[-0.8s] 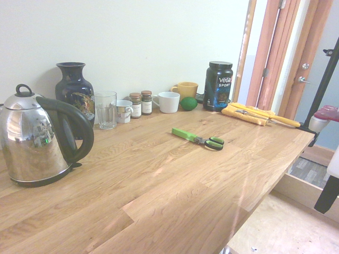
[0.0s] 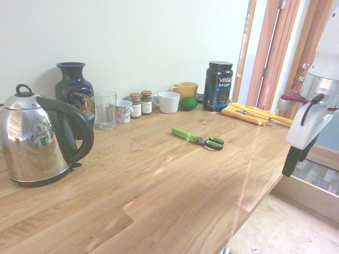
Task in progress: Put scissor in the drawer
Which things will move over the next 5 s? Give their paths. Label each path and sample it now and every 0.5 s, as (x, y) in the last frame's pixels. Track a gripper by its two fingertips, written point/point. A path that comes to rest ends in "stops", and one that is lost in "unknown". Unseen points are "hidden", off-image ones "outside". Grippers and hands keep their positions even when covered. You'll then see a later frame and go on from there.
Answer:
green and black scissors: (199, 139) (199, 139) (199, 139) (199, 139) (199, 139) (199, 139) (199, 139) (200, 139) (202, 139) (206, 136) (211, 130)
robot gripper: (286, 175)/(300, 160) (260, 168)/(275, 156) (232, 151)/(248, 142) (214, 146)/(230, 137) (199, 143)/(215, 134) (195, 144)/(210, 135) (196, 145)/(209, 137) (197, 145)/(206, 139) (200, 142)/(204, 139) (202, 138)/(206, 135) (206, 132)/(210, 130)

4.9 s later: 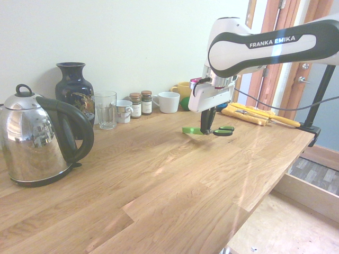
green and black scissors: (209, 131) (219, 127) (230, 123) (261, 133) (288, 147) (316, 162) (327, 192) (330, 220) (317, 227) (307, 233) (301, 236)
robot gripper: (204, 133)/(208, 131) (214, 129)/(218, 126) (224, 124)/(228, 121) (255, 135)/(259, 132) (280, 148)/(283, 145) (307, 162)/(311, 159) (319, 193)/(323, 189) (323, 222)/(326, 217) (310, 229)/(313, 225) (301, 235)/(303, 231) (295, 237)/(298, 233)

